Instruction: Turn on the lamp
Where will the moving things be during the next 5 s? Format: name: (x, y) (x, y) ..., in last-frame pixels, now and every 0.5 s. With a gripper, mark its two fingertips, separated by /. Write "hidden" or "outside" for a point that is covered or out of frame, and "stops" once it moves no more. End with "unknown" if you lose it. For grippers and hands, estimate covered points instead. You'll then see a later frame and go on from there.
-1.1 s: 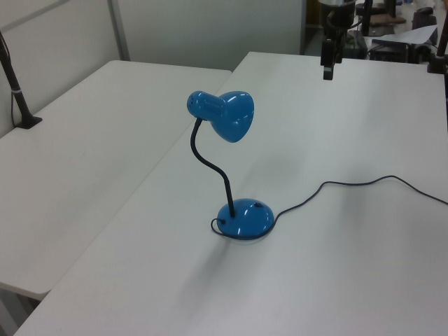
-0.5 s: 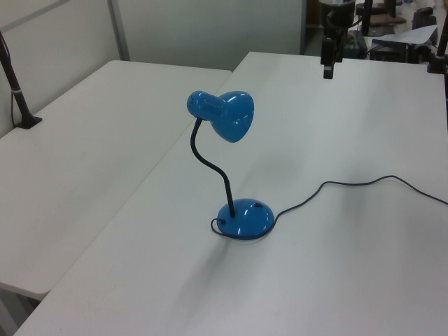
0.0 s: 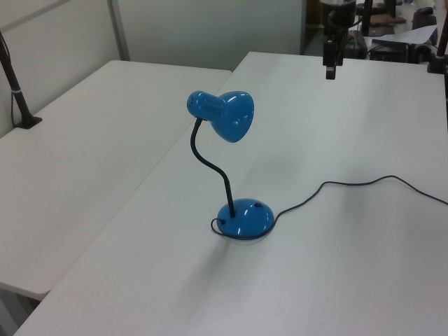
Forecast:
gripper: (339, 65)/(332, 78) (335, 75)/(335, 76) (304, 114)/(304, 114) (272, 171)/(272, 171) (264, 194)/(264, 194) (256, 198)/(256, 198) (256, 201)/(256, 202) (254, 202)/(255, 202) (254, 202)/(254, 202) (252, 202)/(253, 202) (273, 175)/(273, 175)

